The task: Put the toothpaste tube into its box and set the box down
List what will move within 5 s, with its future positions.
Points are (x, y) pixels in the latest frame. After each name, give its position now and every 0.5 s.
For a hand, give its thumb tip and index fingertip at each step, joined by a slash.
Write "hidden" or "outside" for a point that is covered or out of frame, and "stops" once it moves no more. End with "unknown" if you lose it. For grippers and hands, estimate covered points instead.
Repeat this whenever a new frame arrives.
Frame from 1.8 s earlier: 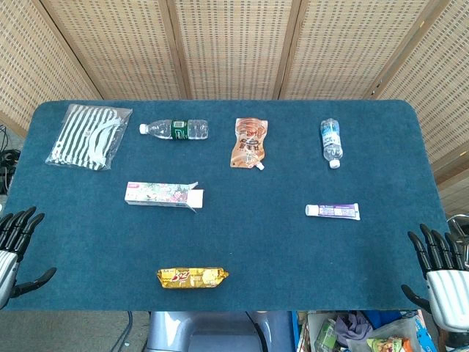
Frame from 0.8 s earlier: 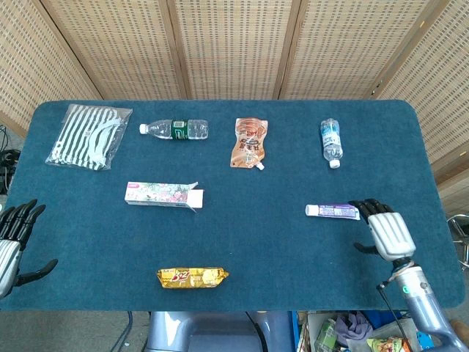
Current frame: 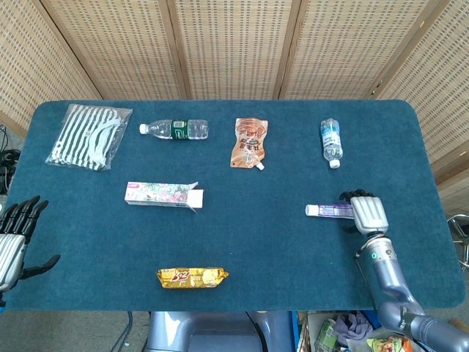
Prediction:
purple toothpaste tube: (333, 211) (333, 211) (332, 213) (331, 213) (335, 216) (343, 217) (348, 216) (349, 215) (350, 211) (351, 204) (350, 199)
floral toothpaste box: (163, 194) (163, 194) (163, 194) (163, 194) (163, 194) (163, 194) (163, 194) (169, 191) (191, 185) (231, 182) (256, 186)
left robot hand: (59, 256)/(48, 202) (61, 255)/(50, 201) (62, 254)/(52, 200) (77, 239)/(75, 186) (114, 221)/(125, 173) (143, 210)/(163, 168) (156, 212)/(176, 174) (165, 206)/(181, 175) (187, 199)/(204, 172) (226, 195)/(246, 168) (250, 199)/(273, 173)
right robot hand: (343, 227)/(340, 197) (339, 223)/(336, 199) (336, 219)/(334, 203) (335, 220)/(333, 204) (338, 223)/(336, 206) (346, 224)/(344, 207) (351, 222)/(349, 205) (352, 221)/(350, 204) (353, 218)/(351, 201) (355, 210)/(352, 193) (354, 206)/(350, 187)

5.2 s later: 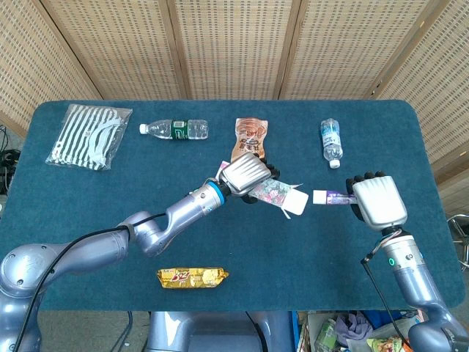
purple toothpaste tube: (348, 199) (336, 201) (328, 200) (321, 196) (320, 194) (309, 195) hidden hidden hidden hidden hidden
floral toothpaste box: (262, 187) (267, 190) (271, 191) (277, 193) (283, 197) (291, 204) (290, 190) (264, 182) (211, 184) (192, 198) (191, 205)
left robot hand: (256, 201)/(278, 175) (264, 203)/(286, 177) (267, 204)/(288, 177) (274, 206)/(293, 178) (284, 213)/(297, 180) (296, 218)/(300, 184) (293, 204)/(289, 170) (267, 196)/(267, 163) (212, 198)/(222, 168) (187, 209)/(204, 179) (164, 211)/(176, 168)
right robot hand: (353, 206)/(347, 187) (342, 208)/(338, 188) (334, 208)/(328, 186) (330, 205)/(324, 180) (328, 205)/(321, 177) (325, 198)/(315, 155) (378, 198)/(375, 135) (406, 194)/(405, 135) (404, 199)/(405, 144) (388, 231)/(385, 179) (386, 254)/(387, 202)

